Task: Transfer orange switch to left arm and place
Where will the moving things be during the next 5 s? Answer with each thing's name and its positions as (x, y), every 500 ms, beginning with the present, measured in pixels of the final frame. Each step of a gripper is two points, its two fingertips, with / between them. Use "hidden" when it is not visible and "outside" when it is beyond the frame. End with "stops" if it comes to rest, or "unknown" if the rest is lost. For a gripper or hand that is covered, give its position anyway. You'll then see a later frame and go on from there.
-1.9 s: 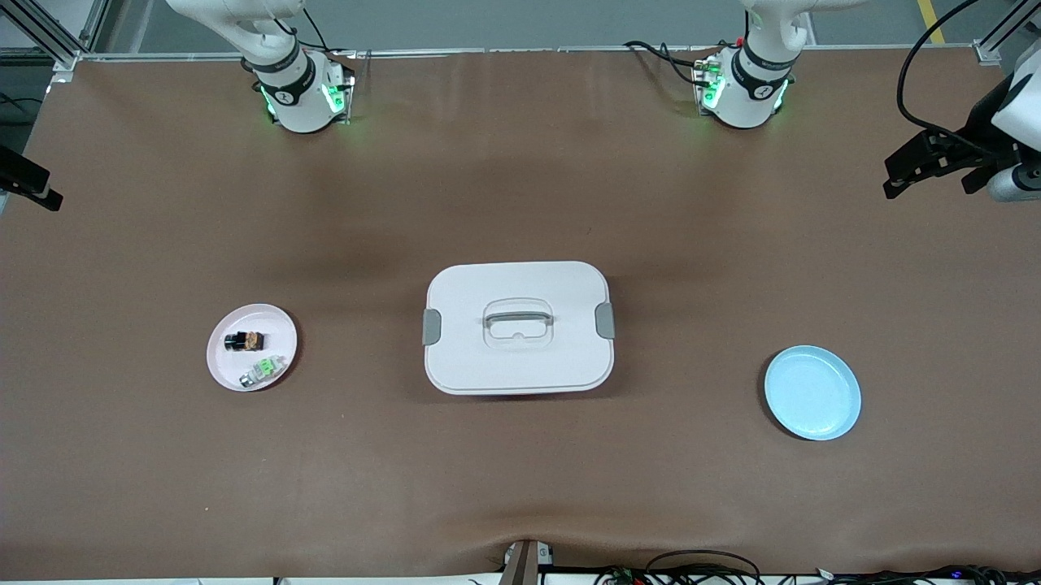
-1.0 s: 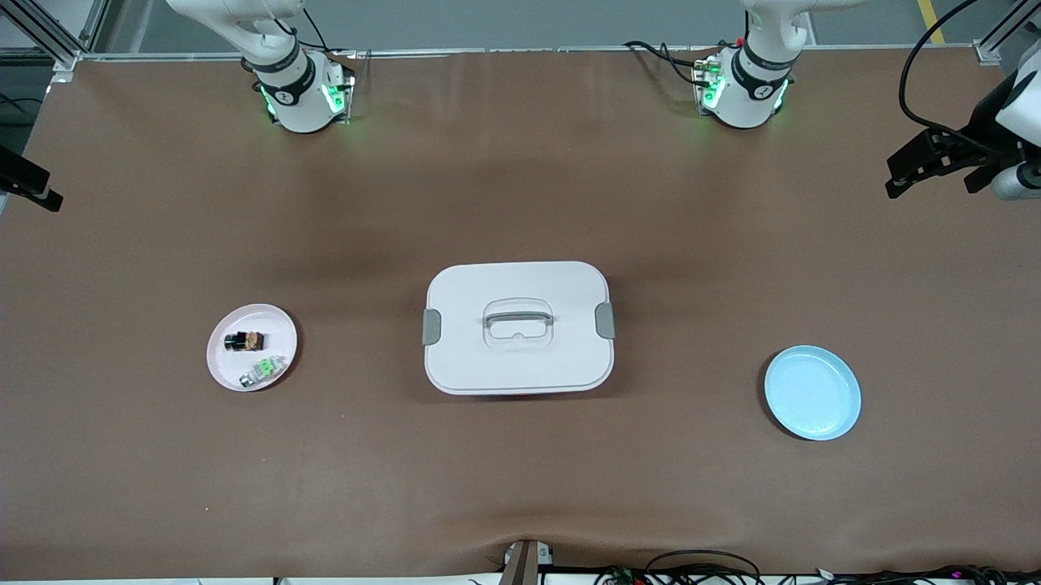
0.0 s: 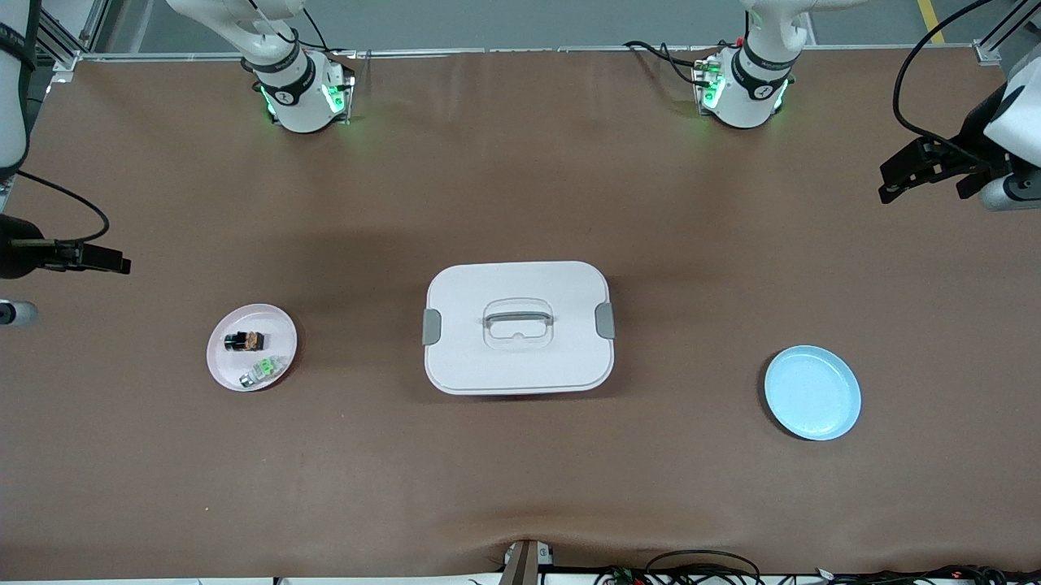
robot's left gripper: (885, 197)/(956, 193) (880, 200)/(950, 197) (869, 202)/(939, 200) (866, 202)/(936, 200) (866, 201)/(936, 199) (865, 201)/(935, 199) (859, 201)/(929, 200) (860, 201)/(930, 200) (863, 202)/(933, 200) (875, 203)/(945, 200) (887, 202)/(957, 198)
robot's right gripper: (67, 264)/(125, 267) (76, 299)/(132, 303) (135, 342)/(184, 338) (158, 349)/(204, 345) (187, 352)/(229, 348) (205, 345)/(245, 342) (215, 341)/(254, 339) (224, 345)/(263, 342) (225, 344)/(264, 341) (229, 345)/(259, 341) (237, 336)/(265, 335)

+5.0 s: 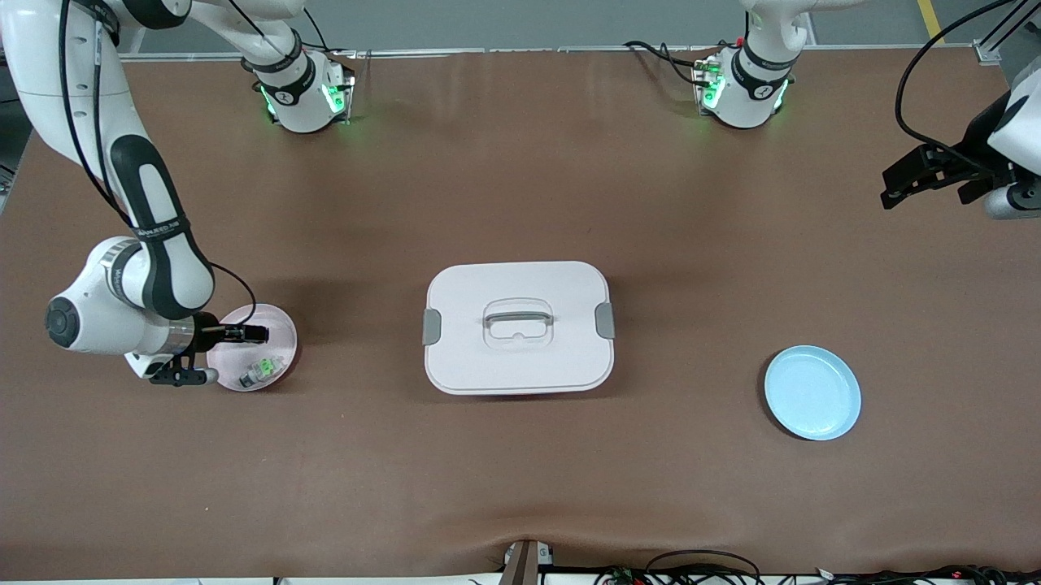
orange and black switch: (250, 336) (296, 337) (345, 336) (394, 328) (429, 321) (499, 277) (569, 251) (597, 249) (605, 246) (620, 235) (623, 232)
robot's left gripper: (887, 202)/(957, 198) (886, 197)/(956, 192) (886, 197)/(956, 192) (876, 195)/(946, 192) (821, 194)/(883, 199) (738, 209)/(798, 217) (692, 201)/(747, 212) (631, 190)/(686, 204) (609, 193)/(661, 209) (606, 220)/(656, 240) (606, 224)/(644, 240)
robot's right gripper: (237, 336)/(265, 335) (268, 331)/(296, 341) (329, 324)/(354, 345) (387, 309)/(403, 342) (424, 297)/(435, 337) (499, 249)/(509, 293) (568, 227)/(573, 273) (605, 224)/(603, 272) (608, 223)/(606, 271) (625, 205)/(625, 252) (627, 207)/(626, 255)

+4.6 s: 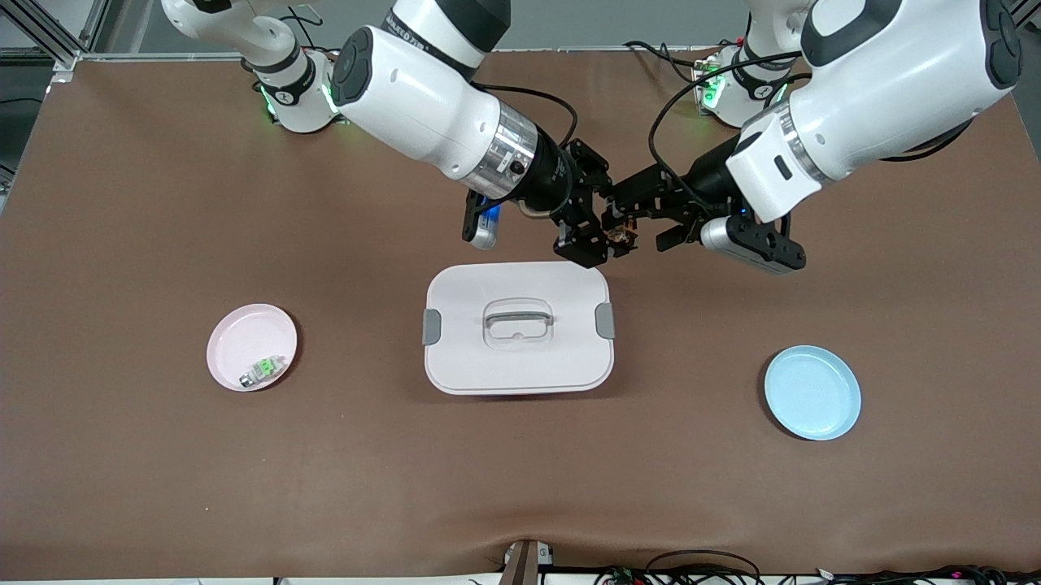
orange and black switch: (621, 234) (623, 232) (624, 230) (652, 239) (720, 261) (785, 278) (818, 293) (820, 311) (825, 338) (829, 358) (824, 371)
robot's left gripper: (606, 222)/(656, 241) (607, 225)/(640, 238) (610, 225)/(628, 233) (632, 227)/(650, 234) (715, 258)/(734, 263) (779, 273)/(799, 277) (816, 287)/(836, 295) (812, 306)/(829, 317) (822, 328)/(835, 342) (832, 349)/(841, 364) (827, 367)/(834, 383)
robot's right gripper: (626, 205)/(626, 253) (628, 207)/(627, 255) (629, 207)/(628, 254) (627, 196)/(626, 258) (593, 209)/(615, 257) (461, 229)/(508, 250) (335, 268)/(400, 268) (198, 309)/(268, 298) (53, 314)/(125, 315) (7, 281)/(81, 288) (15, 271)/(89, 278)

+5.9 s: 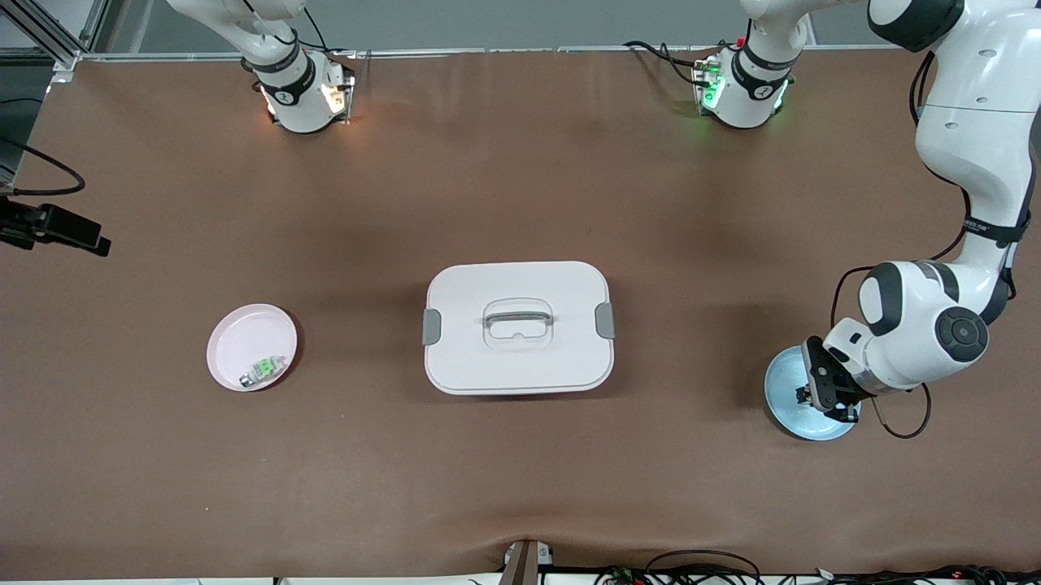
robot's left gripper: (811, 388)/(814, 404) (805, 383)/(811, 408) (813, 375)/(827, 420) (835, 353)/(865, 398) (841, 337)/(891, 367) (842, 310)/(902, 318) (840, 289)/(903, 286) (878, 266)/(946, 258) (887, 224)/(960, 215) (894, 204)/(968, 199) (877, 191)/(951, 188)
robot's right gripper: (36, 242)/(105, 248) (45, 229)/(106, 235) (50, 231)/(110, 237) (58, 223)/(117, 229) (58, 224)/(117, 230) (57, 224)/(117, 230) (58, 224)/(118, 230) (73, 225)/(134, 228) stops

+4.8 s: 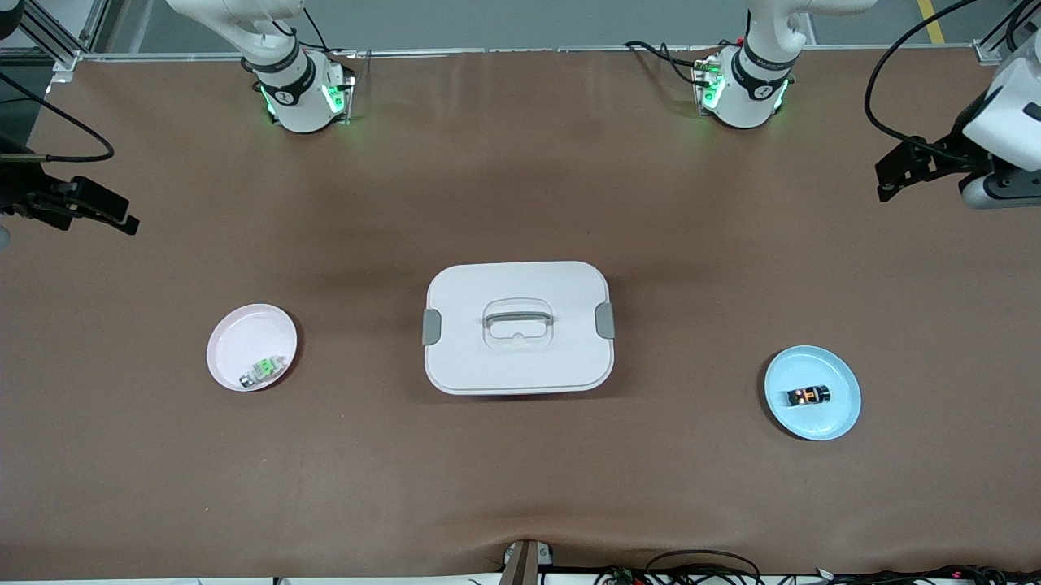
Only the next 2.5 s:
robot's left gripper: (884, 196)/(958, 193) (876, 183)/(951, 180) (871, 183)/(945, 180) (865, 187)/(936, 185) (874, 192)/(946, 189) unknown

